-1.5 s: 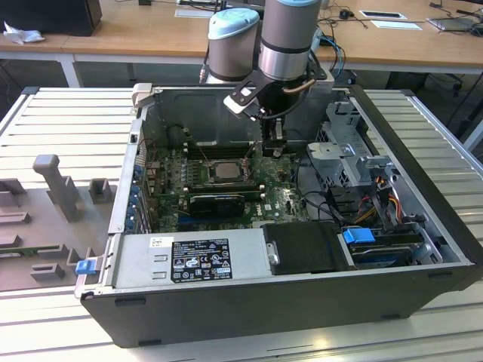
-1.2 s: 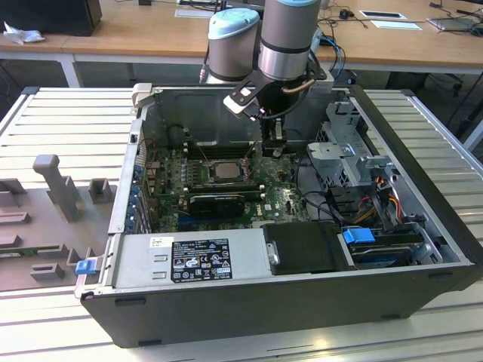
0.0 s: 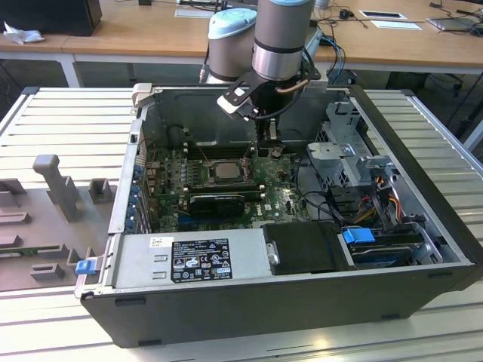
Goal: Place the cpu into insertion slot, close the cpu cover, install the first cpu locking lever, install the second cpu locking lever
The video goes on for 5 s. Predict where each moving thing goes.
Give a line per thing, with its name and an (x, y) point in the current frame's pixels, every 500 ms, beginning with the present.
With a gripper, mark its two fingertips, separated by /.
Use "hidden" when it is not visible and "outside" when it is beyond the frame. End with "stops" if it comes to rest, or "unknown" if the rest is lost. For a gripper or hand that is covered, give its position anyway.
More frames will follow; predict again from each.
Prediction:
metal CPU cover: (248, 157) (243, 161) (237, 164) (231, 168) stops
metal CPU locking lever: (200, 150) (207, 151) (213, 152) (220, 153) stops
gripper: (262, 157)/(262, 156) (255, 157)/(255, 157) (252, 157)/(252, 157) (246, 160)/(246, 160) (238, 162)/(238, 162) (232, 162)/(232, 162) (229, 162)/(229, 162) (228, 162)/(228, 162) (227, 161)/(227, 161) (228, 157)/(228, 157) (228, 156)/(228, 155)

